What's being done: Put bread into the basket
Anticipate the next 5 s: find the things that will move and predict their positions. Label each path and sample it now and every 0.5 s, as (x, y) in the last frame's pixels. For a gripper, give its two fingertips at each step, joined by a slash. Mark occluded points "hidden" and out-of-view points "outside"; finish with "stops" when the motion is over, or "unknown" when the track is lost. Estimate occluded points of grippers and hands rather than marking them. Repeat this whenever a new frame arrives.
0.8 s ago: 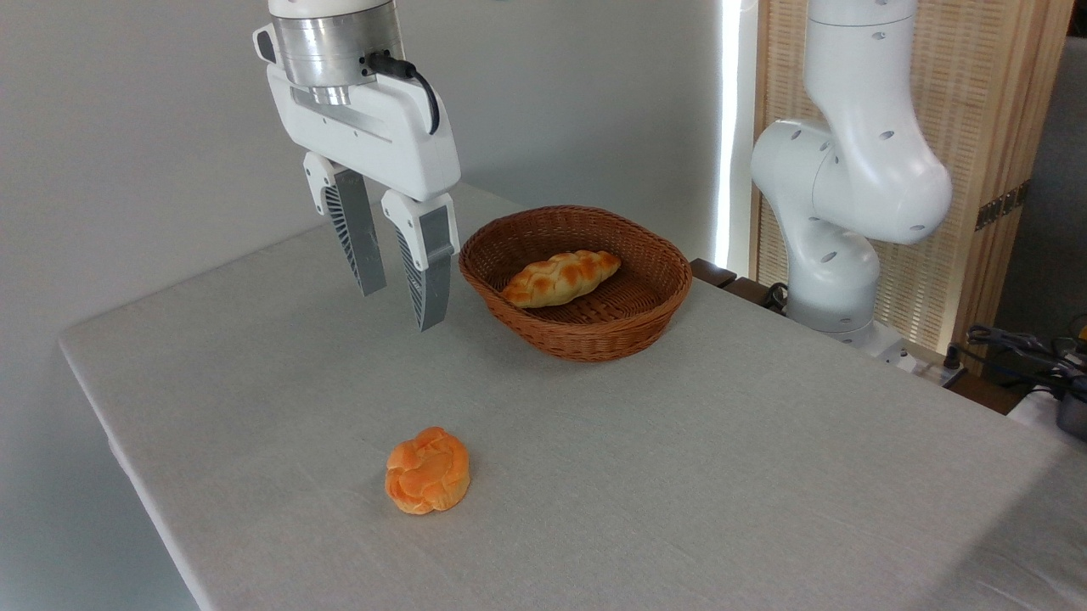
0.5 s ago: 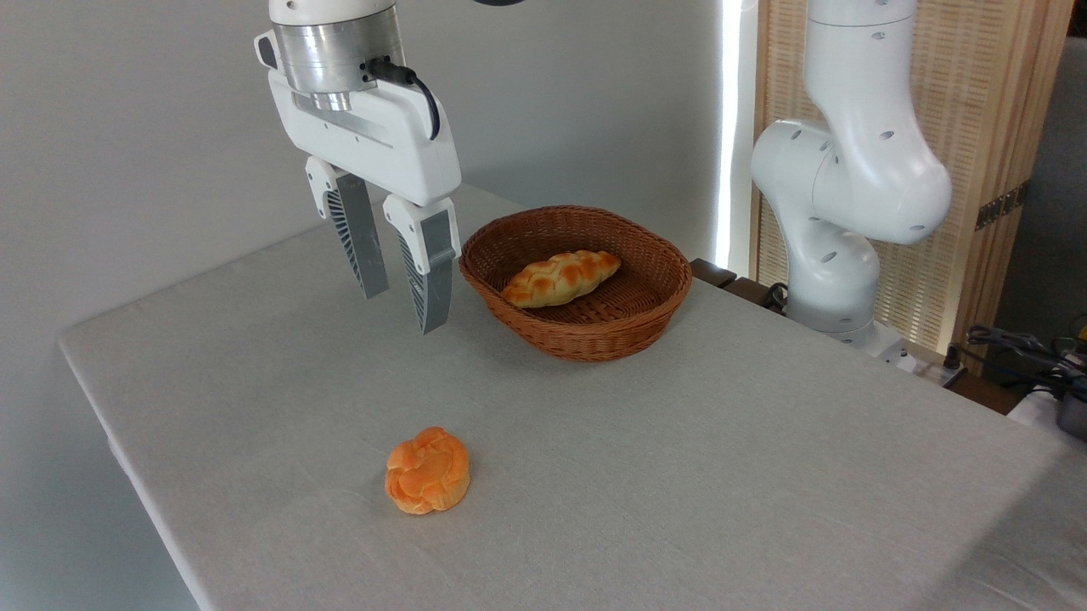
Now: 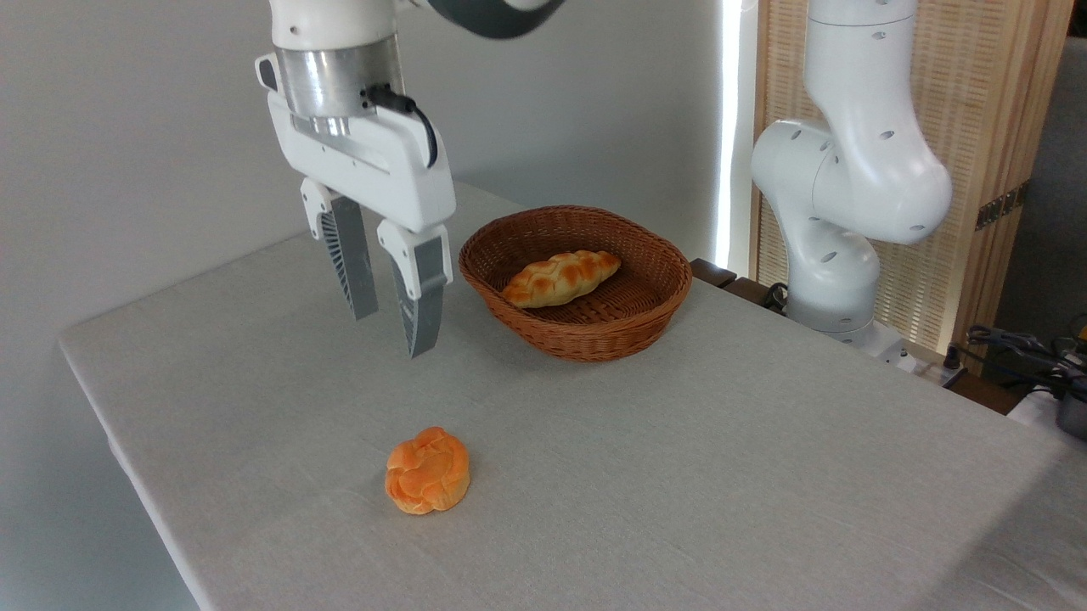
round orange bread roll: (428, 470) (428, 470) (425, 470) (427, 446) (436, 385) (457, 329) (524, 296) (577, 270) (583, 285) (589, 304) (589, 304)
robot gripper: (367, 316)/(423, 353) (387, 402)/(442, 443) (399, 429)/(446, 469) (411, 421)/(451, 457) (422, 362)/(456, 387) (445, 309)/(473, 325) (515, 281)/(535, 293) (570, 260)/(585, 270) (533, 242)/(562, 262) (471, 228)/(516, 256) (397, 271)/(453, 304)

